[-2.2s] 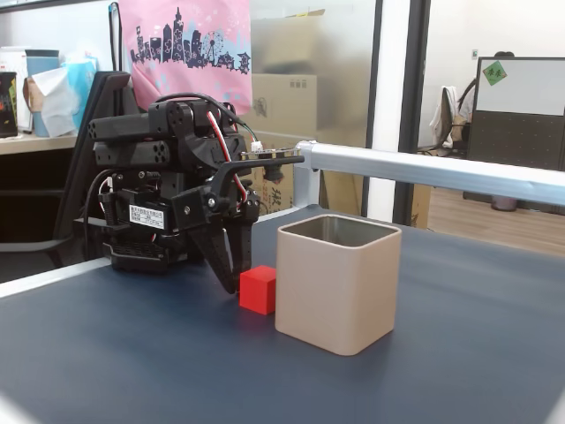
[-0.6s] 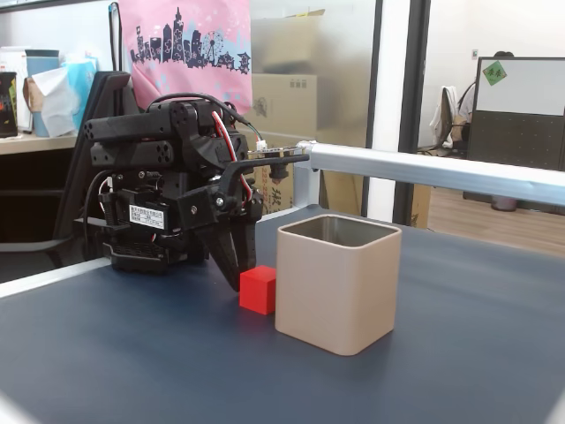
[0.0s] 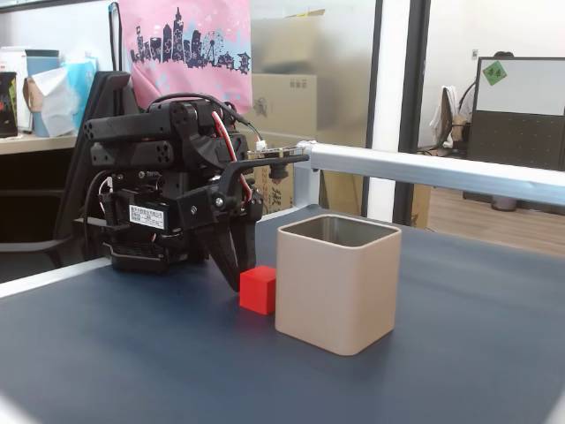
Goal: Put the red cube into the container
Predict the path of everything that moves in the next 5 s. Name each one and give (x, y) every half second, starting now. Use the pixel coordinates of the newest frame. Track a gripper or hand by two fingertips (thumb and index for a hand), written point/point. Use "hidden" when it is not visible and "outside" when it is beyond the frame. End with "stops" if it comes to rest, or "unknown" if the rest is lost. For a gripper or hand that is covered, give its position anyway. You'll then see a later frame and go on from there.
black robot gripper: (238, 291)/(245, 289) (240, 272)/(251, 270) (241, 254)/(256, 251) (241, 244)/(269, 235) (238, 248)/(290, 225) (236, 266)/(297, 228) (234, 287)/(294, 241) (238, 297)/(295, 250) (240, 302)/(292, 256) (241, 303)/(280, 271) (241, 303)/(270, 282)

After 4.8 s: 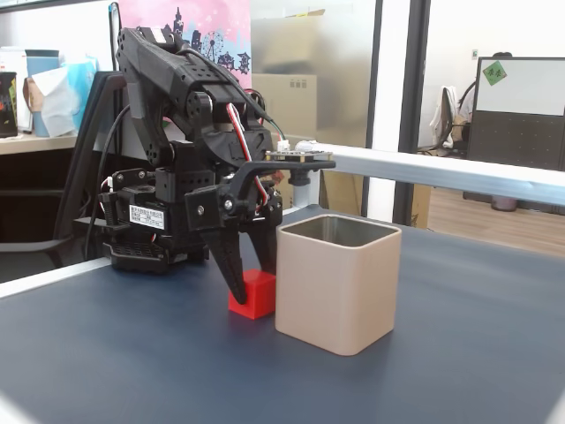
red cube: (252, 294) (252, 294) (252, 290) (256, 262) (267, 212) (290, 179) (316, 184) (332, 200) (336, 206) hidden hidden
black robot gripper: (242, 303)/(270, 282) (240, 303)/(269, 282) (241, 299)/(269, 278) (245, 271)/(274, 251) (257, 220)/(284, 202) (281, 185)/(307, 167) (306, 191)/(332, 171) (321, 208)/(348, 186) (326, 214)/(354, 192) (330, 212)/(371, 201) (336, 208)/(386, 180)

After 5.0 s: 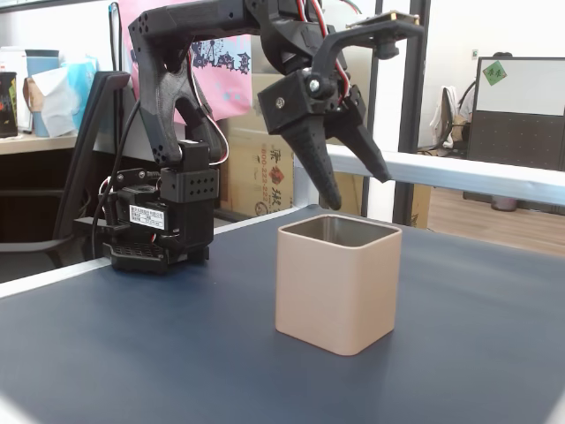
black robot gripper: (336, 208)/(386, 180) (341, 204)/(391, 176) (338, 201)/(366, 194) (285, 192)/(299, 193) (226, 244)/(239, 244) (255, 278)/(266, 276) (255, 286)/(265, 282) stops
background person's hand: outside outside outside outside outside outside (458, 123)/(454, 131) (453, 121)/(451, 128) (450, 118)/(446, 124) (445, 112)/(441, 118) (429, 106)/(426, 112)

